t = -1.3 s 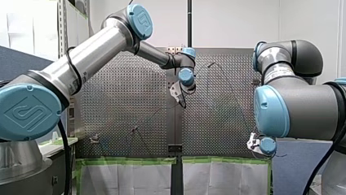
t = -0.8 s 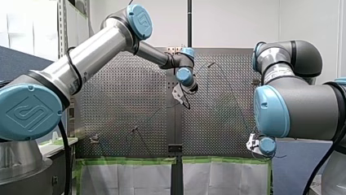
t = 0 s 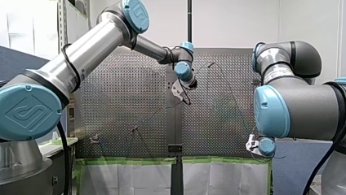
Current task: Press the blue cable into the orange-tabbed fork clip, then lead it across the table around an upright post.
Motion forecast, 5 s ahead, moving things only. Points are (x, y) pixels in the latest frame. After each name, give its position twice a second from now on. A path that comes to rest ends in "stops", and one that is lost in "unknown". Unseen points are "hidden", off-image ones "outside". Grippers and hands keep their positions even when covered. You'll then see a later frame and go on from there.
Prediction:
robot's left gripper: (193, 83) (198, 70) (202, 43) (209, 60) (205, 63) (203, 63) (203, 63) (202, 63) (196, 53) (187, 41) (180, 30)

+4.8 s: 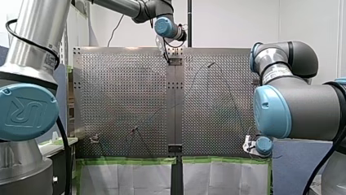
robot's left gripper: (183, 34) (174, 23) (170, 30) (167, 48) (163, 64) (159, 78) (153, 91) (152, 102) (150, 108) stops

